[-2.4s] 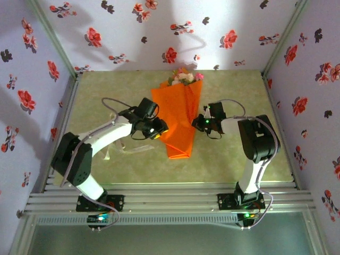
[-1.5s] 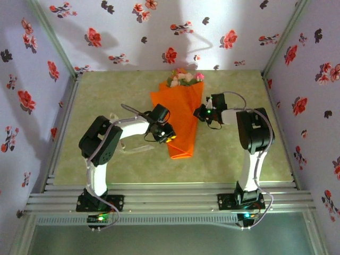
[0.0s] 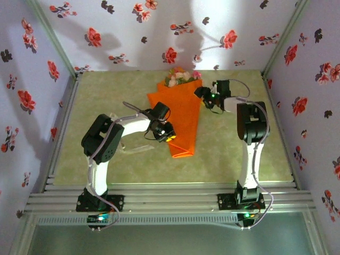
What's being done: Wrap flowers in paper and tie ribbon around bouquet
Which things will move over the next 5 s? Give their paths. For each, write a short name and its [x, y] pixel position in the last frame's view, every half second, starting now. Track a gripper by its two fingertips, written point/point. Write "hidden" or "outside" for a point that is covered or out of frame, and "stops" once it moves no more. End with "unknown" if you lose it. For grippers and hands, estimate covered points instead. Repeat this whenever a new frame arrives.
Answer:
cream ribbon: [120, 144] [120, 144] [120, 144] [120, 144] [120, 144] [120, 144] [120, 144] [120, 144] [129, 142] [139, 140] [148, 138]
robot's left gripper: [172, 138]/[174, 137] [173, 138]/[174, 137] [173, 138]/[174, 137] [173, 138]/[175, 137] [174, 138]/[175, 137] [174, 138]/[176, 137] [159, 127]/[167, 121] [115, 144]/[120, 135] [112, 144]/[115, 134] [111, 142]/[115, 131] [125, 130]/[132, 115]
robot's right gripper: [195, 93]/[200, 100] [195, 118]/[196, 120] [189, 137]/[189, 137] [187, 144]/[190, 146] [187, 148]/[193, 153] [190, 151]/[191, 153] [194, 144]/[201, 147] [136, 152]/[146, 143] [129, 153]/[136, 146] [132, 142]/[133, 142] [178, 109]/[179, 109]

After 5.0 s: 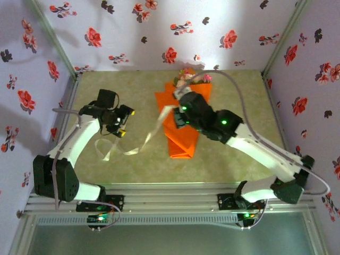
cream ribbon: [148, 138] [153, 141] [158, 145] [163, 148] [165, 149] [171, 154] [173, 155] [174, 156] [176, 156] [181, 150] [181, 141]
robot's left gripper: [125, 130]/[132, 115] [147, 134]/[155, 121] [155, 136]/[162, 126] [161, 139]/[168, 131] [166, 142]/[175, 136] [166, 145]/[173, 140] [167, 145]/[172, 141] [172, 146]/[176, 142] [176, 139]/[176, 139] [177, 129]/[177, 129] [166, 145]/[174, 135]
robot's right gripper: [177, 109]/[177, 109] [241, 120]/[245, 122] [199, 138]/[208, 143] [186, 142]/[191, 149] [193, 152]/[194, 152] [199, 158]/[199, 158] [201, 161]/[201, 161] [201, 161]/[201, 161] [202, 161]/[202, 161] [211, 145]/[211, 146] [214, 118]/[214, 118]

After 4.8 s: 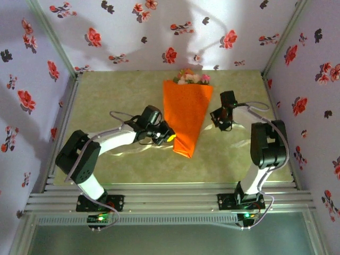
cream ribbon: [181, 141] [181, 141] [182, 141] [183, 135] [184, 129] [184, 124] [184, 118] [184, 115] [184, 114] [184, 114] [191, 113]
robot's left gripper: [175, 136]/[175, 135] [136, 151]/[144, 135] [134, 154]/[135, 145] [140, 129]/[140, 129] [134, 96]/[134, 96] [132, 110]/[132, 110] [134, 106]/[134, 106] [126, 109]/[127, 101] [114, 129]/[117, 118] [122, 120]/[131, 115] [131, 119]/[131, 119]
robot's right gripper: [214, 123]/[214, 123] [214, 120]/[214, 121] [216, 120]/[217, 121] [222, 114]/[223, 114] [228, 97]/[229, 98] [231, 108]/[231, 108] [236, 92]/[236, 93] [231, 107]/[232, 107] [231, 105]/[237, 113] [229, 112]/[235, 120] [196, 120]/[197, 120]

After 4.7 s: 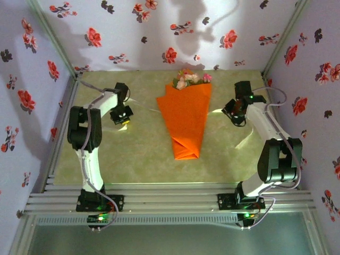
cream ribbon: [184, 114] [195, 113] [203, 111] [209, 109] [208, 110] [207, 110] [207, 110] [207, 110] [207, 110] [207, 110] [211, 109]
robot's left gripper: [126, 122]/[126, 122] [139, 108]/[139, 108] [188, 83]/[188, 83] [214, 78]/[214, 78] [209, 98]/[211, 88] [205, 91]/[207, 80] [201, 100]/[203, 91] [200, 101]/[202, 92] [199, 101]/[202, 92] [195, 105]/[198, 95] [181, 107]/[185, 98]
robot's right gripper: [225, 113]/[230, 119] [182, 132]/[182, 132] [180, 135]/[180, 135] [182, 139]/[183, 139] [179, 136]/[179, 136] [197, 114]/[200, 117] [204, 102]/[206, 110] [202, 98]/[204, 107] [200, 102]/[202, 110] [206, 103]/[206, 103] [219, 93]/[219, 94]

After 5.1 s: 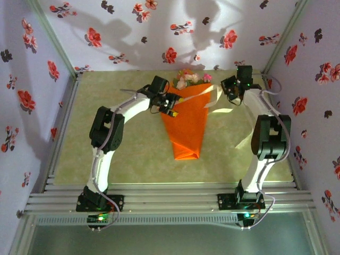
cream ribbon: [211, 109] [212, 107] [213, 107] [214, 110] [214, 110] [214, 110] [212, 110] [205, 106] [194, 101] stops
robot's left gripper: [177, 112]/[181, 102] [172, 112]/[174, 103] [172, 113]/[174, 105] [166, 109]/[167, 98] [164, 105]/[164, 98] [170, 104]/[170, 104] [172, 107]/[172, 107] [174, 107]/[174, 107] [176, 104]/[176, 104] [175, 109]/[175, 109] [173, 106]/[174, 98]
robot's right gripper: [222, 87]/[222, 88] [221, 80]/[221, 80] [221, 79]/[222, 79] [225, 93]/[231, 98] [222, 102]/[227, 110] [244, 125]/[251, 133] [240, 140]/[240, 140] [210, 124]/[210, 124] [183, 65]/[184, 66] [184, 76]/[184, 76] [189, 86]/[189, 86]

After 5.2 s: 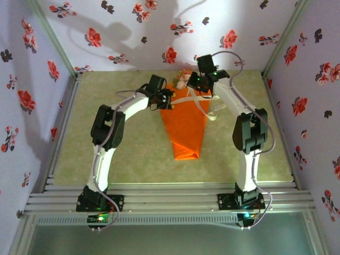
robot's left gripper: [174, 105]/[174, 97] [174, 104]/[174, 102] [172, 108]/[172, 108] [176, 104]/[176, 104] [176, 104]/[176, 104] [171, 110]/[174, 103] [171, 111]/[175, 109] [172, 118]/[179, 117] [174, 116]/[181, 116] [177, 116]/[177, 116] [176, 114]/[176, 114]
robot's right gripper: [192, 85]/[192, 85] [194, 82]/[194, 82] [190, 84]/[191, 84] [180, 95]/[180, 95] [179, 104]/[180, 104] [181, 109]/[181, 109] [181, 109]/[181, 109] [181, 109]/[181, 109] [180, 109]/[180, 110] [180, 109]/[180, 110] [184, 99]/[191, 104]

